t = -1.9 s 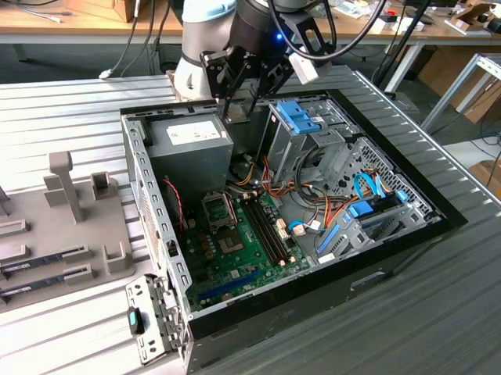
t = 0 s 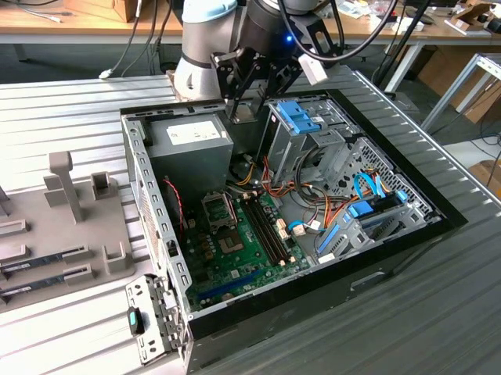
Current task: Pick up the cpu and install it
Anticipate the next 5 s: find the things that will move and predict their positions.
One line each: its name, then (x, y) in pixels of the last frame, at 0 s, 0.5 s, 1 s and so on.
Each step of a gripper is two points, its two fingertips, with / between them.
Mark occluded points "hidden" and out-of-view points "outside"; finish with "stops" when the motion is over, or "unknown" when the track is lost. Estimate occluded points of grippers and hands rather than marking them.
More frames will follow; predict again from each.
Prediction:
square silver CPU chip: (243, 113) (245, 114) (246, 116) (247, 118) (248, 120) (248, 121) (249, 122) (249, 123) (250, 123) stops
gripper: (254, 114)/(232, 115) (256, 115)/(235, 116) (257, 116)/(236, 118) (258, 118)/(237, 120) (259, 120)/(237, 122) (259, 121)/(238, 122) (260, 122)/(238, 123) (260, 123)/(239, 124) (261, 124)/(239, 125) stops

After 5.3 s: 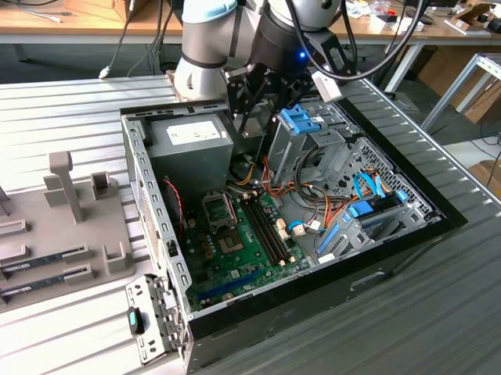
square silver CPU chip: (251, 127) (252, 129) (253, 130) (254, 131) (255, 132) (255, 134) (256, 135) (256, 136) stops
gripper: (262, 127)/(241, 129) (263, 129)/(242, 131) (264, 130)/(242, 132) (264, 131)/(243, 133) (265, 132)/(243, 134) (265, 133)/(244, 135) (266, 134)/(244, 136) (267, 135)/(245, 137) stops

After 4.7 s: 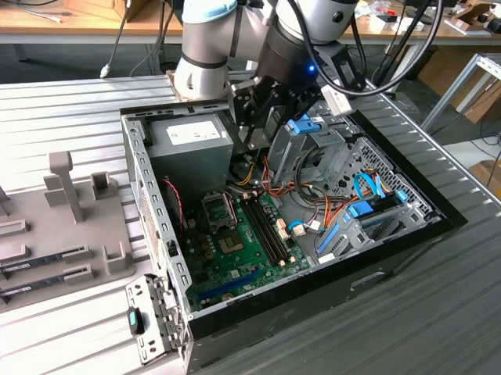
square silver CPU chip: (258, 139) (258, 140) (259, 141) (259, 142) (260, 143) (261, 144) (261, 146) (263, 147) (264, 150) (266, 153) (267, 155)
gripper: (268, 138)/(246, 140) (269, 139)/(247, 142) (269, 140)/(248, 143) (270, 141)/(248, 144) (270, 142)/(249, 145) (271, 143)/(249, 146) (271, 144)/(250, 147) (272, 146)/(250, 149) (274, 150)/(252, 153) (276, 153)/(254, 156) (277, 155)/(255, 158)

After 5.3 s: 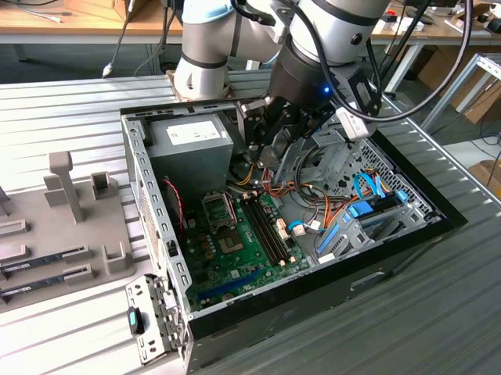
square silver CPU chip: (268, 156) (268, 157) (269, 158) (270, 159) (270, 160) (267, 161) (263, 162) (260, 163) stops
gripper: (277, 156)/(255, 159) (278, 157)/(256, 160) (279, 158)/(257, 161) (279, 159)/(257, 162) (279, 159)/(257, 162) (277, 159)/(255, 163) (270, 161)/(248, 164) (269, 161)/(247, 165) stops

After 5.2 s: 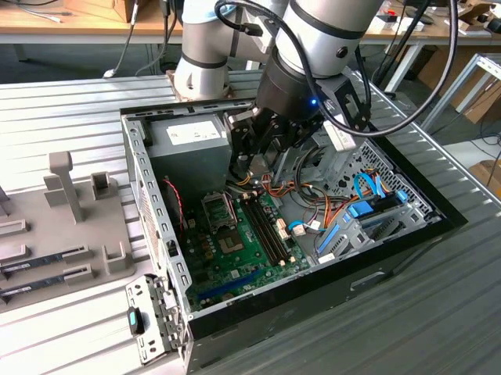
square silver CPU chip: (258, 166) (257, 167) (257, 168) (256, 169) (256, 170) (256, 171) (256, 172) stops

